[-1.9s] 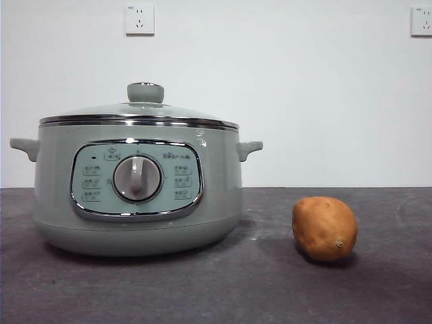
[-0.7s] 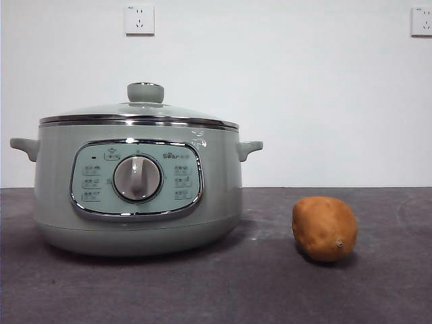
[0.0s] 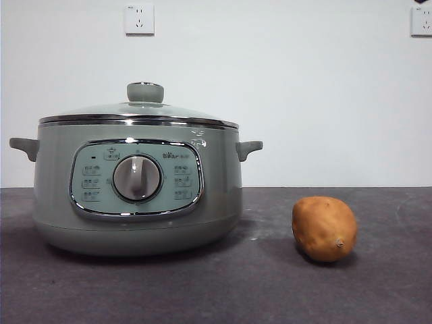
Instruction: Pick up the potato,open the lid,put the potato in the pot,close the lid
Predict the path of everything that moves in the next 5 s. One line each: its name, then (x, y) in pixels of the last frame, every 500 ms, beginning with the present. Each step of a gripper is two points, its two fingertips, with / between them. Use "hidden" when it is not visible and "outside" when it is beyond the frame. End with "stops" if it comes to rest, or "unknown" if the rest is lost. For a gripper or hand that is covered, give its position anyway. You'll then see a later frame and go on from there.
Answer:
orange-brown potato: (325, 229) (325, 229) (325, 229) (331, 228) (369, 164) (416, 83) (427, 63) (406, 54) (324, 60) (188, 87) hidden
glass pot lid with knob: (140, 110) (140, 110) (140, 110) (140, 110) (140, 110) (140, 110) (140, 110) (134, 87) (92, 9) hidden hidden
left gripper: outside outside outside outside outside (119, 65)/(157, 45) (130, 92)/(166, 83) (124, 68)/(160, 63) outside outside outside
right gripper: outside (331, 63)/(407, 104) (297, 157)/(373, 172) (299, 218)/(358, 211) (332, 164)/(395, 152) (383, 82)/(426, 72) (395, 61)/(431, 53) (371, 51)/(431, 46) (293, 53)/(356, 61) (165, 79)/(212, 87) (140, 151)/(185, 157)

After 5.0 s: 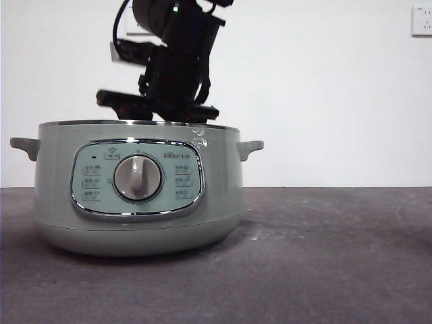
glass pot lid with knob: hidden hidden (74, 19) (121, 72) (140, 106) (140, 110) stops
left gripper: outside outside outside (128, 59)/(161, 59) (133, 91)/(166, 89) (133, 98)/(165, 95) (123, 61)/(168, 44) outside outside (36, 7)/(41, 4) (28, 44)/(34, 37)
right gripper: (140, 155)/(184, 160) (135, 137)/(185, 143) outside outside outside outside outside outside outside (344, 38)/(349, 46) (348, 53)/(354, 61)

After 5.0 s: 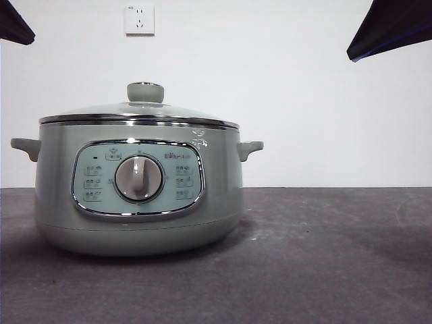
right gripper: (348, 53)/(354, 61) (348, 53)/(354, 61) (348, 53)/(354, 62) (348, 53)/(355, 62) (364, 50)/(370, 59) outside outside outside outside outside outside

